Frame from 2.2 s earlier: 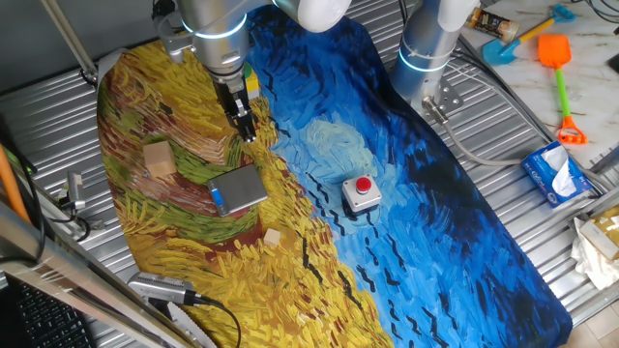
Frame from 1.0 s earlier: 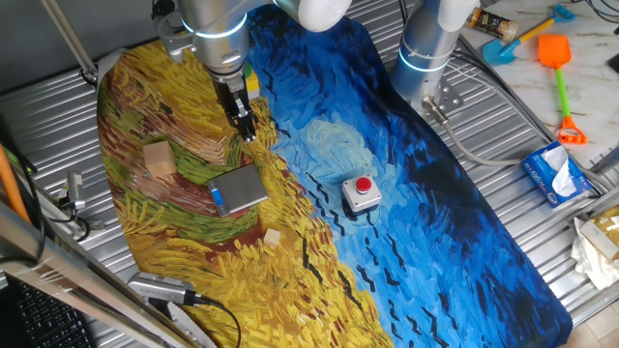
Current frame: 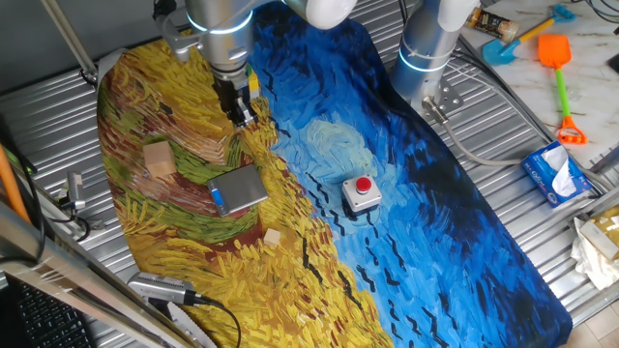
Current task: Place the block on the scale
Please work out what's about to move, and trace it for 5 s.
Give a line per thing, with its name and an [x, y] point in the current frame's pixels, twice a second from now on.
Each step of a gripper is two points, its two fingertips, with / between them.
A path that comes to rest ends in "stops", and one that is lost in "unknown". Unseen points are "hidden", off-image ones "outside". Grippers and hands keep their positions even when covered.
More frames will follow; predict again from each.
gripper: [240, 130]/[238, 126] [239, 128]/[239, 128] [239, 128]/[239, 128] [239, 127]/[239, 127] [226, 112]/[226, 112] [219, 129]/[219, 129] [225, 146]/[225, 146] [226, 146]/[226, 146] [223, 152]/[223, 152] stops

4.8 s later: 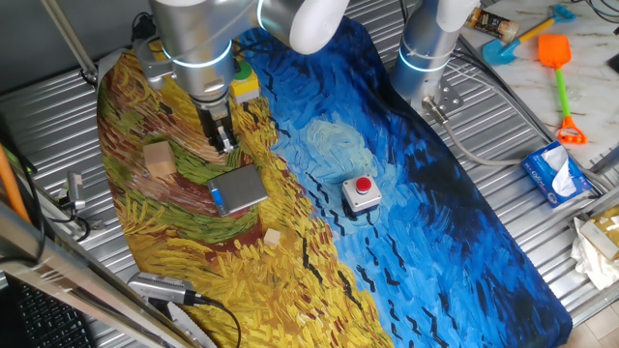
gripper: [223, 152]/[223, 152] [224, 152]/[224, 152] [224, 152]/[224, 152] [224, 152]/[224, 152] [224, 152]/[224, 152] [224, 152]/[224, 152] [229, 162]/[229, 162] [242, 180]/[242, 180] [255, 204]/[255, 204] [258, 211]/[257, 210] [267, 222]/[255, 210]

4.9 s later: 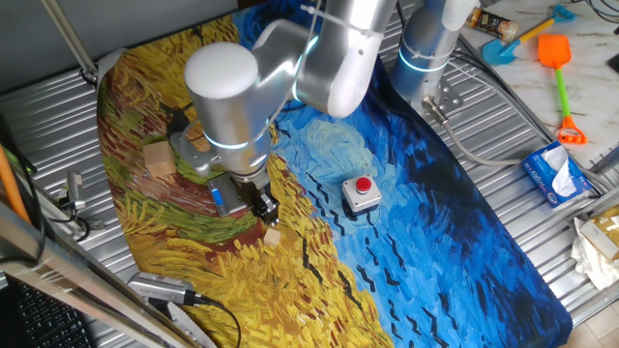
gripper: [265, 220]/[256, 210] [271, 231]/[256, 213] [274, 234]/[258, 216] [274, 235]/[263, 222] [277, 238]/[266, 226] [281, 241]/[268, 232] stops

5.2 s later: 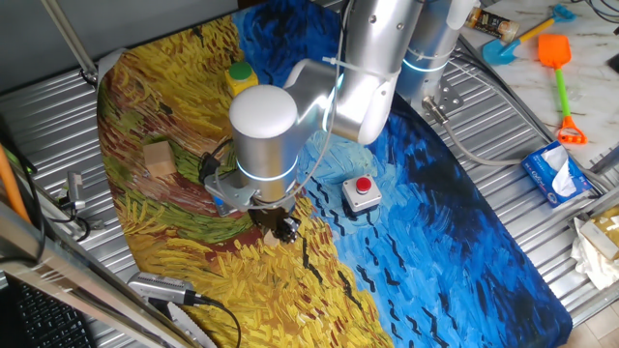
small wooden block: [272, 238] [272, 238] [272, 238] [272, 238] [272, 237] [270, 236] [266, 228] [260, 216] [256, 206] [252, 197] [251, 193]
gripper: [282, 241]/[268, 233] [282, 241]/[268, 233] [281, 241]/[267, 233] [279, 241]/[266, 233] [279, 243]/[266, 235] [275, 241]/[266, 236] [270, 234]/[261, 228] [264, 222]/[255, 216] [260, 211]/[252, 205] [258, 201]/[249, 195] [256, 197]/[248, 191]

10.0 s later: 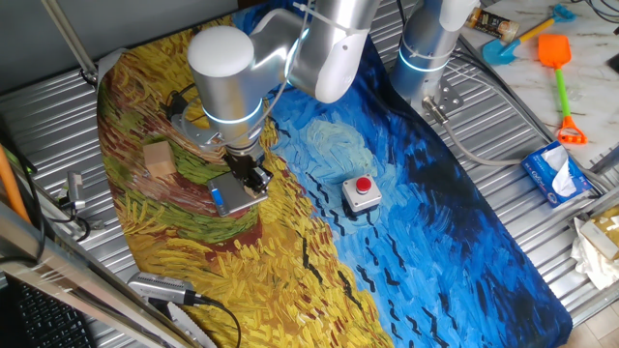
gripper: [257, 192]/[249, 186] [257, 192]/[249, 185] [256, 193]/[249, 185] [256, 193]/[249, 185] [252, 187]/[246, 180] [247, 189]/[240, 182] [243, 190]/[237, 182] [243, 190]/[236, 182] [243, 190]/[236, 183] [247, 187]/[237, 177] [256, 179]/[248, 172]

